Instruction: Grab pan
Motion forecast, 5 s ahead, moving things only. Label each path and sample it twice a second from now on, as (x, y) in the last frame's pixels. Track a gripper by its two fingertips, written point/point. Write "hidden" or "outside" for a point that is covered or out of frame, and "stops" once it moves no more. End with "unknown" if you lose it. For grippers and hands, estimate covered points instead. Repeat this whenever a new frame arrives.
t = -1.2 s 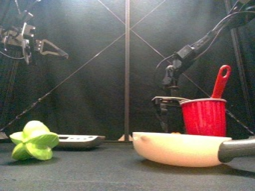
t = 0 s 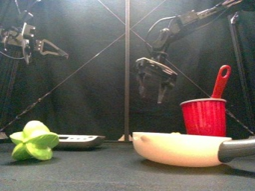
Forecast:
cream pan with grey handle: (189, 149) (189, 149) (189, 149) (189, 149) (189, 149) (189, 149) (189, 149) (189, 149) (185, 148) (180, 147) (175, 145)
left gripper: (68, 56)/(67, 58) (68, 56)/(67, 58) (68, 50)/(67, 52) (71, 35)/(74, 45) (90, 43)/(95, 58) (123, 71)/(124, 83) (138, 97)/(134, 106) (149, 121)/(140, 128) (153, 133)/(143, 137) (153, 136)/(145, 138) (152, 139)/(147, 139)
right gripper: (143, 97)/(159, 103) (135, 66)/(146, 81) (145, 35)/(147, 59) (165, 20)/(159, 45) (174, 13)/(165, 38) (191, 12)/(178, 38) (195, 14)/(182, 40) (196, 15)/(183, 41) (196, 17)/(183, 43) (196, 18)/(183, 44) (195, 20)/(183, 45)

